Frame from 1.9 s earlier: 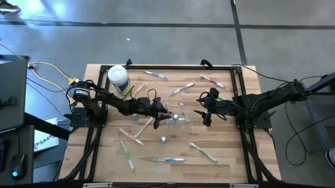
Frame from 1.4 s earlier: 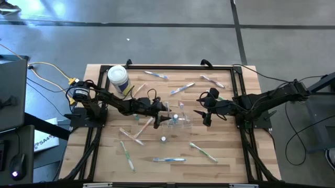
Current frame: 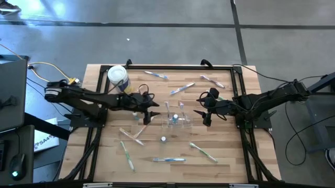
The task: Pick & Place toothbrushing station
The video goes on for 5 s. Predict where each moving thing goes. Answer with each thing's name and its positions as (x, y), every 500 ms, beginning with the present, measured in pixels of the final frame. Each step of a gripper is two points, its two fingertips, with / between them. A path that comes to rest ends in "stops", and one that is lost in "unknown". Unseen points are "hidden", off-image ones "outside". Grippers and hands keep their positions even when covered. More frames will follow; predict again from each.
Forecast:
small teal bottle with white cap: (136, 116) (136, 116) (136, 116) (136, 116) (136, 116) (136, 116) (137, 116) (141, 110) (163, 114) (176, 118) (176, 118)
robot's left gripper: (159, 106)/(160, 113) (144, 110)/(143, 118) (137, 108)/(136, 116) (136, 108)/(136, 117) (136, 109)/(135, 117) (137, 110)/(136, 117) (136, 112)/(136, 115) (143, 107)/(143, 110) (162, 111)/(163, 114) (177, 116)/(177, 119) (176, 117)/(177, 120)
robot's right gripper: (194, 110)/(196, 101) (194, 110)/(196, 101) (192, 110)/(195, 101) (192, 111)/(195, 102) (192, 111)/(194, 102) (192, 111)/(194, 102) (192, 111)/(194, 102) (192, 111)/(194, 102) (194, 107)/(198, 99) (198, 105)/(202, 97) (198, 105)/(202, 97)

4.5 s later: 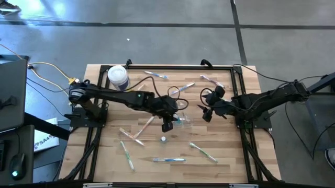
robot's left gripper: (177, 116)/(177, 119) (176, 117)/(177, 120) (175, 116)/(176, 119) (175, 117)/(176, 120) (174, 116)/(176, 121) (174, 116)/(175, 120) (174, 115)/(175, 119) (165, 107)/(165, 112) (148, 102)/(150, 107) (137, 103)/(138, 108) (143, 117)/(144, 122)
robot's right gripper: (198, 105)/(202, 97) (198, 105)/(202, 97) (198, 105)/(202, 97) (198, 105)/(202, 97) (198, 105)/(202, 97) (198, 105)/(202, 97) (200, 104)/(204, 96) (212, 109)/(215, 102) (213, 127)/(215, 120) (209, 142)/(211, 135) (201, 145)/(201, 137)

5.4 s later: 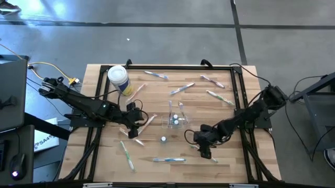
green and white toothbrush: (204, 152) (204, 152) (204, 152) (204, 147) (205, 141) (208, 121) (206, 124) (206, 121) (209, 107) (199, 110) (189, 113)
robot's left gripper: (144, 119)/(145, 124) (145, 124)/(145, 129) (147, 125)/(147, 130) (147, 127)/(148, 132) (148, 127)/(148, 132) (148, 127)/(148, 132) (148, 127)/(148, 132) (148, 127)/(148, 132) (148, 127)/(148, 132) (149, 127)/(149, 132) (150, 129)/(151, 134)
robot's right gripper: (198, 150)/(198, 142) (196, 152)/(197, 143) (198, 146)/(199, 141) (199, 145)/(199, 144) (197, 138)/(198, 138) (205, 113)/(205, 113) (199, 123)/(199, 123) (206, 111)/(206, 111) (210, 107)/(210, 107) (199, 107)/(199, 107) (186, 108)/(186, 108)

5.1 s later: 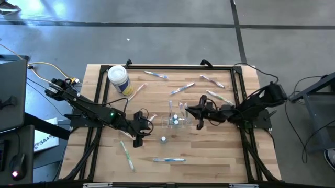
robot's left gripper: (150, 129)/(151, 134) (151, 129)/(151, 134) (151, 129)/(151, 134) (151, 129)/(151, 134) (151, 129)/(151, 134) (151, 129)/(151, 134) (152, 126)/(152, 131) (154, 116)/(154, 120) (155, 107)/(156, 112) (155, 103)/(156, 108) (156, 104)/(157, 108)
robot's right gripper: (185, 109)/(185, 109) (182, 112)/(183, 112) (182, 116)/(182, 114) (182, 119)/(182, 113) (184, 121)/(185, 113) (197, 107)/(201, 99) (210, 83)/(216, 77) (210, 78)/(216, 73) (208, 77)/(214, 73) (209, 76)/(215, 73) (207, 81)/(212, 77)

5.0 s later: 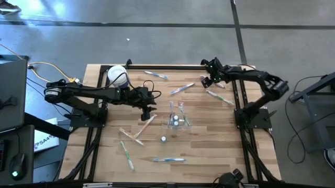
purple and white toothbrush: (213, 81) (213, 81) (214, 82) (215, 81) (212, 77) (205, 85) (199, 106) (185, 113) (178, 112) stops
robot's left gripper: (156, 104)/(157, 108) (158, 104)/(158, 108) (158, 104)/(158, 108) (158, 104)/(158, 108) (158, 103)/(158, 108) (156, 102)/(155, 107) (163, 112)/(162, 118) (169, 111)/(169, 117) (171, 108)/(170, 114) (173, 107)/(173, 113) (174, 106)/(173, 113)
robot's right gripper: (207, 81)/(212, 77) (206, 82)/(211, 78) (210, 78)/(210, 78) (211, 79)/(211, 79) (210, 73)/(210, 73) (203, 83)/(203, 83) (198, 106)/(198, 106) (182, 112)/(182, 112) (177, 111)/(177, 111) stops

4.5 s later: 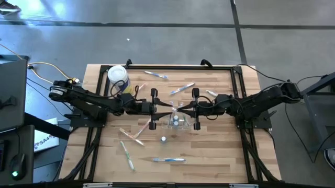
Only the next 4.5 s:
purple and white toothbrush: (178, 112) (178, 111) (178, 110) (177, 110) (177, 110) (176, 110) (163, 110) (166, 111) stops
robot's left gripper: (173, 107)/(173, 113) (174, 106)/(173, 113) (178, 106)/(178, 112) (178, 106)/(178, 110) (178, 108)/(178, 109) (177, 109)/(177, 110) (166, 106)/(166, 107) (169, 108)/(169, 108) (167, 105)/(167, 106) (169, 109)/(169, 109)
robot's right gripper: (177, 109)/(177, 109) (177, 108)/(177, 108) (177, 107)/(177, 107) (176, 108)/(176, 108) (176, 108)/(176, 108) (179, 110)/(180, 101) (185, 112)/(187, 101) stops

